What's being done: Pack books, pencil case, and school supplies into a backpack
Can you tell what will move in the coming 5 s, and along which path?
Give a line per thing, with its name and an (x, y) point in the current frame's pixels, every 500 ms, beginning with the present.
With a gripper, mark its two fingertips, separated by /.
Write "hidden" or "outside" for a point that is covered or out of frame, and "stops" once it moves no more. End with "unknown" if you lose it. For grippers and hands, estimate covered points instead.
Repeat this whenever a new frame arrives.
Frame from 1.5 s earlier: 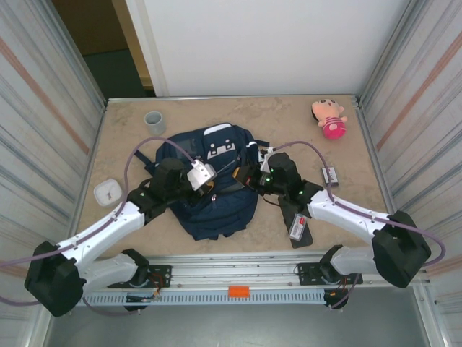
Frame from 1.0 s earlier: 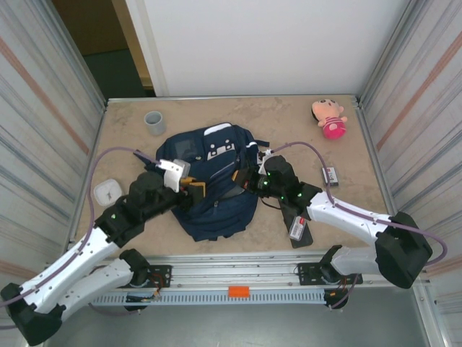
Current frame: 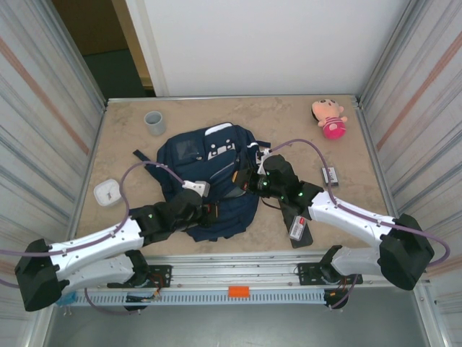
navy backpack: (209, 181) (217, 180) (224, 179) (226, 181) (228, 182) (230, 185) (230, 191) (235, 190) (225, 186) (215, 182) (213, 181)
robot's left gripper: (215, 208)/(215, 208) (203, 209)/(204, 209) (209, 205)/(209, 205) (194, 198)/(194, 198) (196, 200)/(196, 200) (190, 189)/(190, 189) (177, 172)/(181, 171) (157, 170)/(173, 170) (155, 170)/(173, 173) (157, 172)/(175, 175) (157, 173)/(175, 176)
robot's right gripper: (234, 177)/(235, 177) (246, 170)/(249, 172) (234, 185)/(239, 188) (249, 164)/(250, 164) (236, 180)/(244, 187) (239, 166)/(239, 167) (242, 157)/(243, 157) (231, 157)/(231, 157) (205, 158)/(206, 158) (215, 183)/(225, 188) (226, 191)/(243, 198)

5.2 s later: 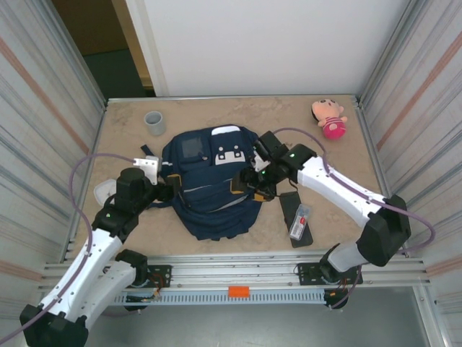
clear plastic case with red and white label: (299, 223) (299, 223) (299, 223) (299, 223) (299, 223) (299, 221) (292, 208) (281, 187) (276, 183) (272, 186) (251, 186)
robot's left gripper: (158, 173)/(176, 176) (197, 183)/(212, 191) (207, 186)/(222, 194) (207, 185)/(222, 193) (207, 185)/(222, 193) (206, 184)/(221, 191) (205, 179)/(218, 194) (204, 183)/(211, 205) (209, 189)/(212, 202) (208, 174)/(208, 175) (210, 164)/(211, 164)
robot's right gripper: (235, 191)/(251, 197) (286, 194)/(305, 201) (293, 213)/(311, 220) (292, 215)/(308, 221) (292, 217)/(306, 222) (294, 220)/(305, 223) (283, 188)/(292, 191) (276, 179)/(283, 181) (272, 179)/(279, 181) (271, 181)/(278, 183) (240, 194)/(247, 199)

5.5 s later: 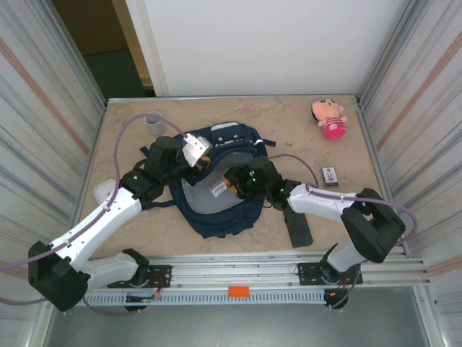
clear plastic case with red and white label: (226, 184) (213, 174) (210, 170) hidden hidden hidden hidden hidden hidden hidden hidden
black pencil case: (296, 220) (296, 220) (296, 220) (296, 220) (296, 220) (296, 220) (296, 220) (296, 220) (297, 214) (300, 207) (300, 207)
robot's left gripper: (207, 157)/(208, 157) (206, 154)/(207, 155) (204, 153)/(205, 153) (204, 152)/(205, 152) (204, 151)/(204, 151) (194, 152)/(195, 153) stops
robot's right gripper: (224, 176)/(229, 184) (214, 165)/(220, 178) (216, 176)/(221, 184) (207, 162)/(212, 167) (196, 161)/(198, 164) (205, 167)/(211, 172) (254, 177)/(268, 182) (297, 212)/(316, 218) (295, 213)/(314, 219) (298, 192)/(318, 200) (289, 200)/(314, 204)

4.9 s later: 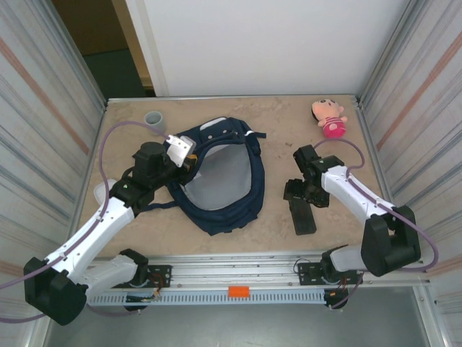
black pencil case: (300, 207) (300, 207) (300, 207) (302, 207) (304, 207) (305, 207) (276, 190) (238, 181) (221, 186) (213, 187) (212, 187)
robot's right gripper: (291, 198)/(315, 202) (295, 201)/(319, 205) (290, 200)/(316, 204) (291, 204)/(317, 208) (291, 204)/(314, 211) (295, 205)/(313, 210) (271, 183)/(287, 190) (227, 176)/(240, 184) (215, 179)/(232, 187) (214, 202)/(236, 203) (203, 207)/(225, 201)

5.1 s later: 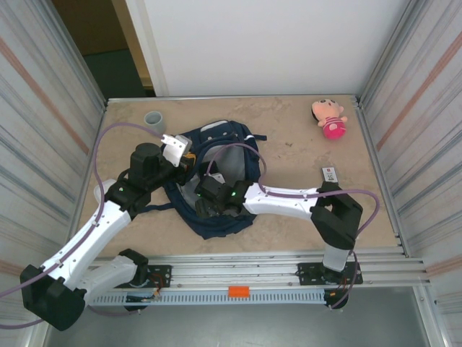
black pencil case: (212, 187) (215, 183) (209, 171) (205, 168) hidden hidden hidden hidden hidden hidden hidden
robot's left gripper: (192, 154)/(193, 155) (192, 154)/(193, 155) (192, 154)/(193, 155) (192, 154)/(192, 154) (203, 176)/(204, 176) (213, 202)/(216, 205) (185, 179)/(199, 185) (164, 186)/(178, 185) (166, 184)/(180, 184) (179, 178)/(186, 191) (179, 181)/(180, 195)
robot's right gripper: (203, 208)/(225, 202) (211, 200)/(226, 193) (211, 182)/(226, 175) (210, 180)/(229, 172) (239, 180)/(259, 174) (254, 179)/(273, 174) (236, 197)/(249, 181) (229, 226)/(228, 205) (235, 209)/(235, 209) (251, 208)/(251, 208) (250, 208)/(250, 208)

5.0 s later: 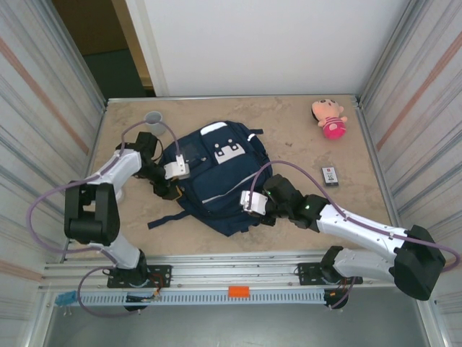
robot's left gripper: (179, 181)/(180, 194) (176, 188)/(177, 197) (179, 187)/(180, 194) (181, 190)/(181, 192) (181, 192)/(181, 193) (195, 202)/(195, 202) (199, 207)/(199, 207) (203, 204)/(203, 204) (203, 202)/(203, 203) (203, 201)/(203, 201) (219, 209)/(221, 216)
robot's right gripper: (250, 208)/(250, 208) (249, 207)/(249, 207) (249, 207)/(249, 207) (249, 206)/(249, 206) (250, 205)/(250, 205) (246, 202)/(246, 202) (245, 200)/(250, 191) (250, 206)/(255, 191) (234, 201)/(238, 185) (230, 190)/(230, 190) (228, 183)/(228, 183)

